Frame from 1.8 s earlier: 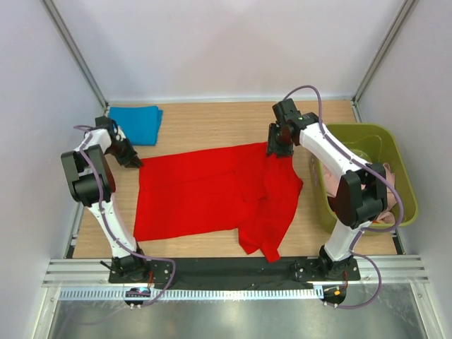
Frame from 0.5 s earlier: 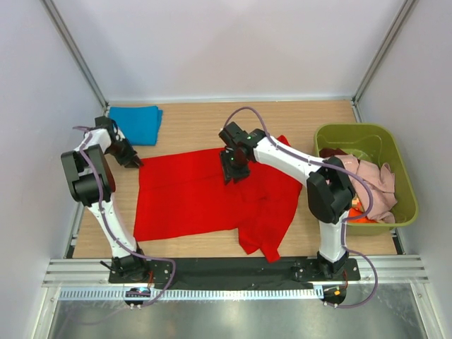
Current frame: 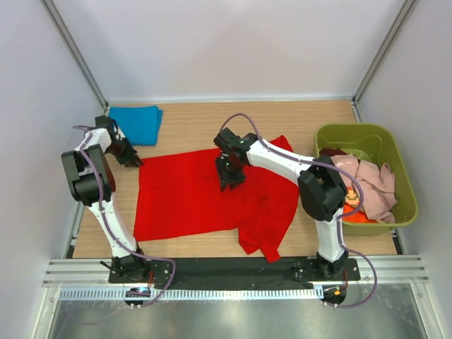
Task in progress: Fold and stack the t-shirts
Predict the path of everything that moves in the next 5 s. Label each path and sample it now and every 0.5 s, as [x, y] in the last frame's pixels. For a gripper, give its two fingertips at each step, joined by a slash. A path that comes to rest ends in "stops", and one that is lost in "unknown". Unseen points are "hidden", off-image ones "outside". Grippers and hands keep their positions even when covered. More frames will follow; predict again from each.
robot's left gripper: [140, 166]/[143, 164] [141, 164]/[142, 163] [139, 158]/[140, 158] [139, 164]/[142, 162] [139, 164]/[141, 163] [139, 162]/[141, 160] [141, 163]/[142, 162] [138, 160]/[138, 160] [148, 162]/[151, 160] [162, 182]/[165, 180] [161, 180]/[164, 179]
robot's right gripper: [222, 190]/[230, 189] [219, 201]/[226, 199] [223, 207]/[225, 206] [222, 207]/[224, 207] [221, 207]/[223, 207] [220, 208]/[223, 207] [219, 208]/[221, 207] [220, 208]/[222, 208] [222, 208]/[227, 207] [268, 165]/[277, 166] [277, 145]/[285, 147]

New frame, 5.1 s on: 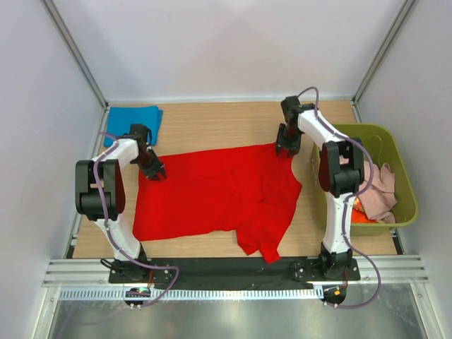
robot's left gripper: [161, 180]/[165, 177] [165, 182]/[169, 178] [164, 186]/[169, 182] [164, 187]/[169, 183] [164, 188]/[169, 184] [164, 190]/[169, 186] [164, 191]/[169, 187] [164, 191]/[169, 187] [164, 185]/[169, 182] stops
robot's right gripper: [278, 155]/[287, 157] [248, 190]/[256, 189] [243, 198]/[248, 197] [240, 200]/[247, 198] [241, 200]/[244, 199] [241, 204]/[243, 203] [244, 197]/[244, 197] [239, 213]/[240, 212] [258, 156]/[268, 159] [265, 137]/[274, 147] [268, 146]/[273, 153]

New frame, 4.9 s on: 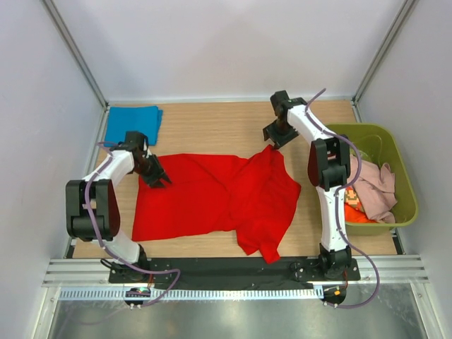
red t-shirt: [218, 198] [218, 198] [220, 195] [222, 191] [223, 189] [223, 189] [221, 181] [217, 177] stops
robot's left gripper: [166, 186]/[171, 182] [164, 175]/[169, 171] [160, 171]/[163, 168] [158, 171]/[165, 166] [149, 168]/[159, 161] [156, 184]/[163, 178] [153, 177]/[160, 172] [137, 166]/[149, 159] [140, 208]/[150, 198] [142, 229]/[148, 217] [139, 228]/[143, 219]
robot's right gripper: [266, 142]/[273, 150] [275, 150]/[275, 150] [286, 136]/[286, 136] [284, 136]/[286, 137] [284, 120]/[296, 123] [273, 143]/[278, 144] [269, 138]/[274, 139] [268, 132]/[281, 134] [275, 183]/[284, 183] [283, 222]/[295, 222] [276, 225]/[287, 226]

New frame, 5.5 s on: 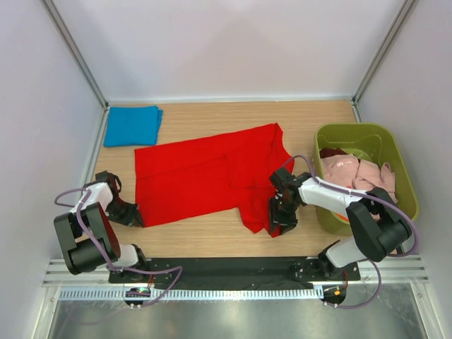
robot's left gripper: [142, 226]/[142, 226] [142, 223]/[142, 223] [144, 220]/[144, 220] stops
robot's right gripper: [270, 233]/[279, 233] [266, 214]/[266, 214] [258, 171]/[265, 173] [270, 178]/[275, 178] [262, 178]/[268, 178] [260, 178]/[267, 177] [263, 179]/[268, 179] [253, 180]/[261, 179] [256, 179]/[261, 179] [271, 175]/[271, 175] [297, 186]/[298, 186]

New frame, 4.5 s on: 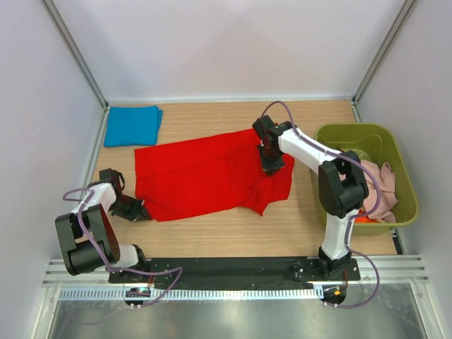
red t-shirt: [215, 173] [216, 173] [216, 170] [215, 164] [215, 163] stops
robot's left gripper: [148, 219]/[148, 219] [146, 219]/[146, 219] [140, 213]/[140, 213] [133, 195]/[133, 195] [137, 185]/[138, 185] [138, 180]/[138, 180] [138, 177]/[138, 177] [138, 178]/[138, 178] [128, 179]/[138, 169] [143, 179]/[148, 174] [147, 193]/[150, 190]
robot's right gripper: [269, 175]/[270, 175] [297, 185]/[297, 185] [302, 178]/[303, 178] [297, 153]/[297, 154] [293, 142]/[293, 142] [282, 138]/[282, 138] [285, 136]/[286, 136] [280, 134]/[280, 134] [277, 135]/[277, 135] [280, 133]/[280, 133] [279, 133]/[284, 137]

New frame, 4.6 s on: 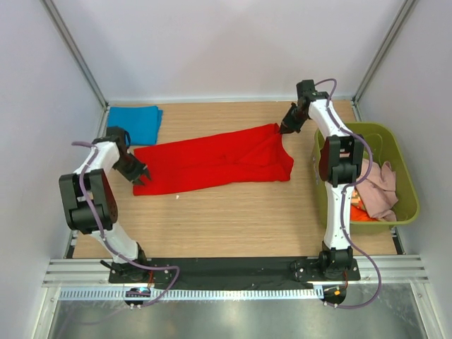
robot's left gripper: [146, 184]/[149, 180] [146, 193]/[150, 190] [148, 184]/[152, 180] [156, 189]/[160, 186] [155, 190]/[160, 186] [149, 177]/[152, 174] [146, 184]/[150, 181] [147, 184]/[150, 182] [146, 186]/[150, 184] [145, 182]/[148, 180] [145, 182]/[148, 179]
robot's right gripper: [280, 133]/[280, 133] [278, 133]/[287, 139] [264, 143]/[273, 147] [266, 143]/[275, 146] [264, 137]/[273, 139] [265, 137]/[265, 137] [260, 120]/[260, 120] [260, 117]/[260, 117] [276, 124]/[276, 124] [267, 126]/[267, 126] [257, 121]/[262, 127]

